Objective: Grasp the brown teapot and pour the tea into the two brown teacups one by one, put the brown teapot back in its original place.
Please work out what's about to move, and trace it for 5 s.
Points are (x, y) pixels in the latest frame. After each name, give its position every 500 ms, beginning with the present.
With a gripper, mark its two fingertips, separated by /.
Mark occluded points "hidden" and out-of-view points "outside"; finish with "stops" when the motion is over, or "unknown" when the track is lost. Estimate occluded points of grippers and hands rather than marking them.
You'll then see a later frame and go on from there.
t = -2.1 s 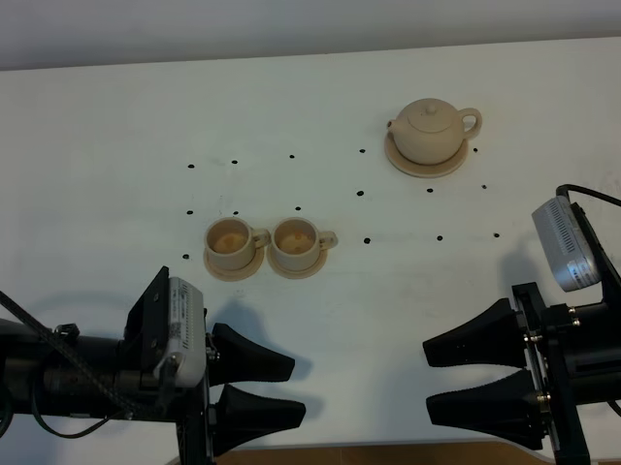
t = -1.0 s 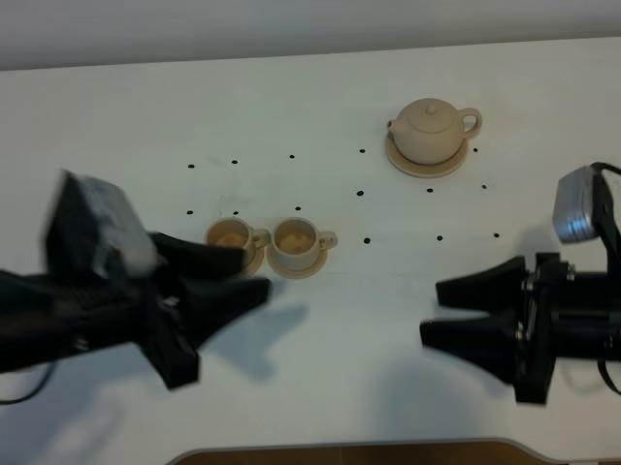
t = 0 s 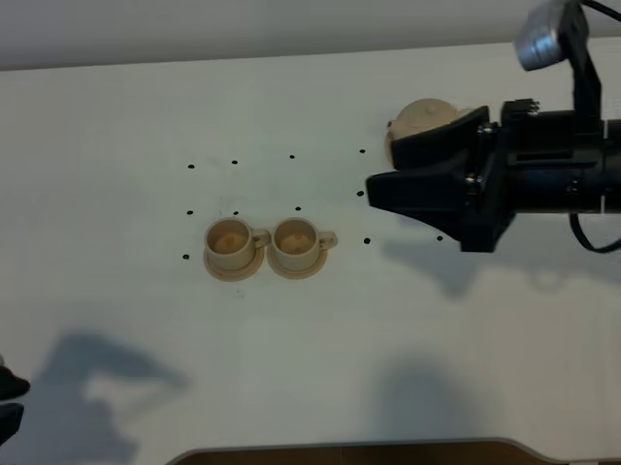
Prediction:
right gripper: (392, 153)/(367, 191) (375, 109)/(341, 144) (373, 107)/(343, 129) (400, 102)/(375, 120) (427, 97)/(408, 111) (452, 91)/(438, 105) (473, 83)/(461, 113) (471, 92)/(467, 129) (472, 105)/(469, 144) (478, 120)/(469, 157) (484, 128)/(472, 159)

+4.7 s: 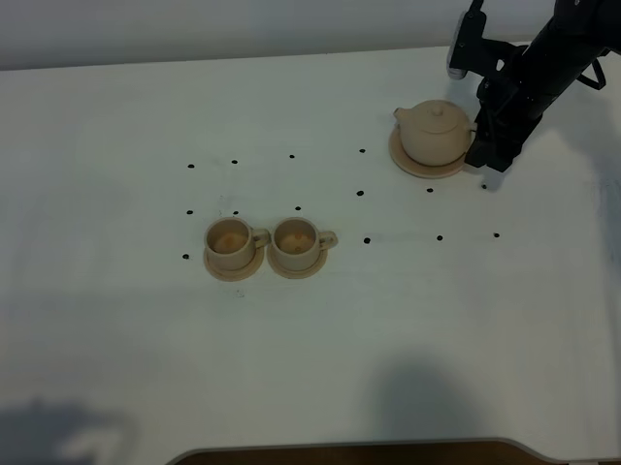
brown teapot: (437, 133) (439, 133) (441, 134) (441, 134) (441, 134) (441, 134) (442, 133) (442, 132) (441, 128) (431, 116) (418, 83)
right gripper: (481, 126)/(469, 161) (485, 129)/(474, 157) (488, 130)/(478, 153) (488, 131)/(473, 152) (488, 137)/(469, 155) (487, 142)/(466, 156) (483, 149)/(465, 154) (481, 150)/(465, 153) (479, 137)/(462, 140) (470, 124)/(454, 126) (465, 97)/(452, 100)

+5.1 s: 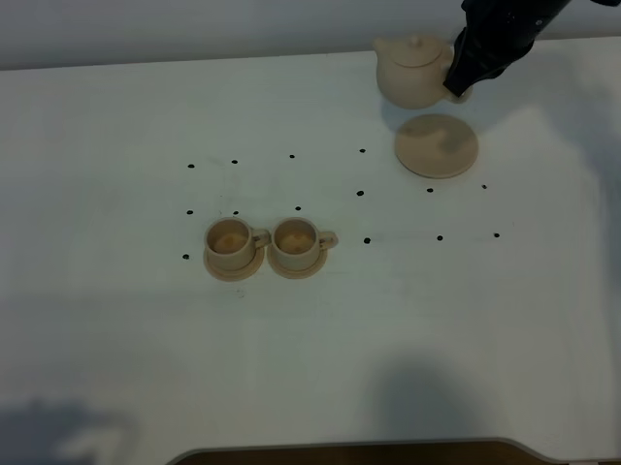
brown teapot: (415, 73) (389, 136) (367, 199) (366, 214) (362, 222) (358, 223) (354, 223) (350, 217) (348, 217) (348, 215) (348, 210)
right gripper: (464, 89)/(452, 93) (437, 147)/(427, 152) (413, 202)/(405, 208) (411, 209)/(403, 216) (408, 212)/(399, 219) (403, 212)/(394, 218) (398, 209)/(390, 216) (392, 201)/(386, 208) (389, 197)/(383, 205) (387, 193)/(382, 201) (386, 187)/(382, 194)

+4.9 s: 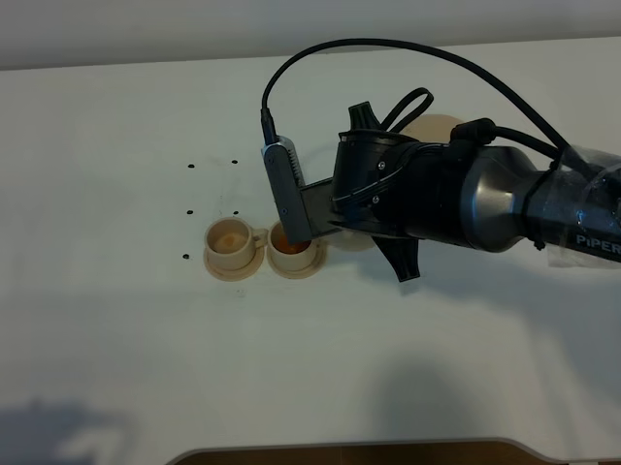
brown teapot: (348, 212) (347, 205) (347, 197) (346, 195) (345, 194) (344, 198) (341, 209) (332, 209) (319, 249) (291, 236) (268, 209)
right gripper: (387, 189)/(382, 197) (383, 179)/(380, 188) (379, 170)/(377, 179) (376, 165)/(375, 174) (373, 163)/(373, 171) (375, 168)/(373, 177) (381, 187)/(375, 195) (377, 202)/(369, 209) (364, 258)/(353, 263) (336, 246)/(326, 251) (313, 211)/(305, 218)

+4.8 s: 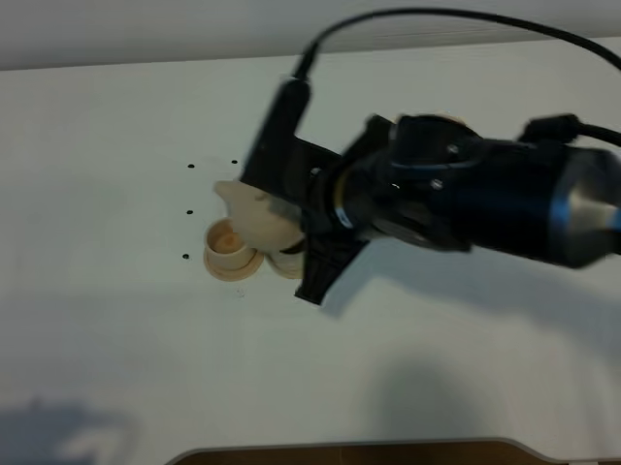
brown teapot: (268, 214) (267, 199) (267, 184) (263, 187) (260, 188) (258, 178) (255, 177) (256, 180) (252, 182) stops
right gripper: (315, 221)/(306, 228) (310, 190)/(303, 198) (304, 159)/(300, 168) (294, 158)/(293, 167) (285, 155)/(287, 163) (280, 143)/(282, 151) (273, 140)/(277, 148) (270, 142)/(275, 150) (265, 143)/(270, 151) (263, 139)/(269, 146) (261, 139)/(267, 146)

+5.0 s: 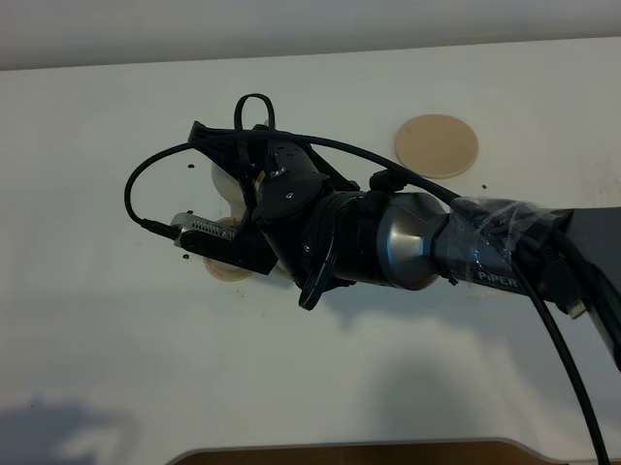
brown teapot: (249, 178) (257, 185) (264, 192) (257, 211) (209, 277) (219, 287) (332, 150) (422, 111) (433, 127) (429, 128) (434, 130)
right gripper: (261, 139)/(267, 146) (277, 149)/(280, 157) (294, 163)/(293, 171) (300, 197)/(293, 204) (258, 285)/(247, 291) (265, 298)/(255, 304) (375, 169)/(363, 174) (458, 135)/(445, 139) (466, 151)/(453, 155) stops

